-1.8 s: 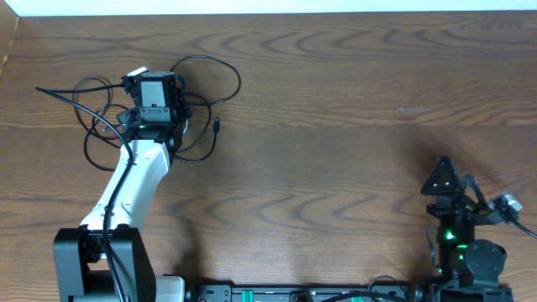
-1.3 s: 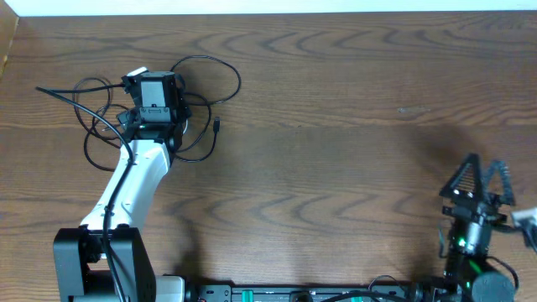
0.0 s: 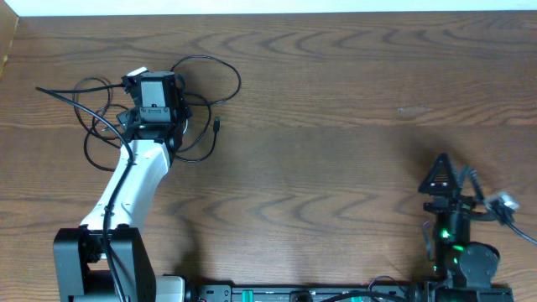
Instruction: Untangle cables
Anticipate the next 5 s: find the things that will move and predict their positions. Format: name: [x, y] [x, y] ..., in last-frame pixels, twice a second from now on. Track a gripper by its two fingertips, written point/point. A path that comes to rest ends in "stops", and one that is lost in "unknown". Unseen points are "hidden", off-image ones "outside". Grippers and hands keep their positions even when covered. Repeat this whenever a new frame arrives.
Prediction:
robot's right gripper: [442, 156]/[463, 168] [427, 161]/[449, 176] [420, 161]/[444, 174] [411, 165]/[452, 171] [406, 168]/[454, 168] stops

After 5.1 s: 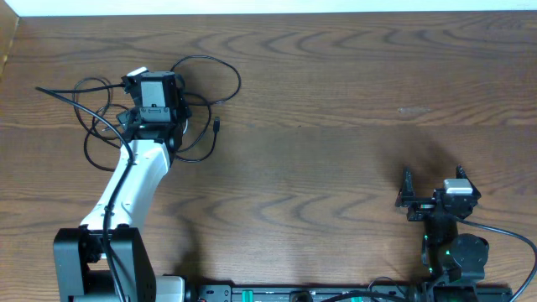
robot's left gripper: [132, 116]/[168, 99] [132, 116]/[168, 99] [132, 116]/[168, 99] [132, 116]/[168, 99] [119, 104]/[157, 84] [113, 101]/[153, 80] [117, 109]/[155, 88] [127, 141]/[165, 123] [135, 163]/[174, 149] [159, 147]/[195, 134] [166, 181]/[200, 170]

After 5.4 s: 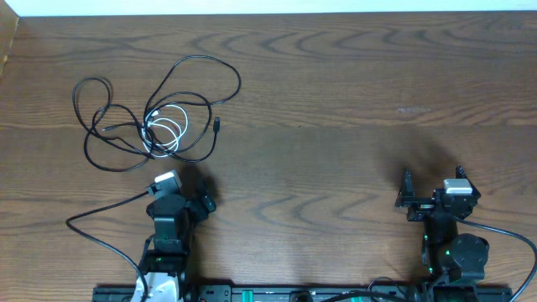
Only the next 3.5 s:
robot's left gripper: [167, 195]/[201, 184] [168, 200]/[203, 190] [163, 175]/[201, 170] [171, 168]/[212, 172] stops

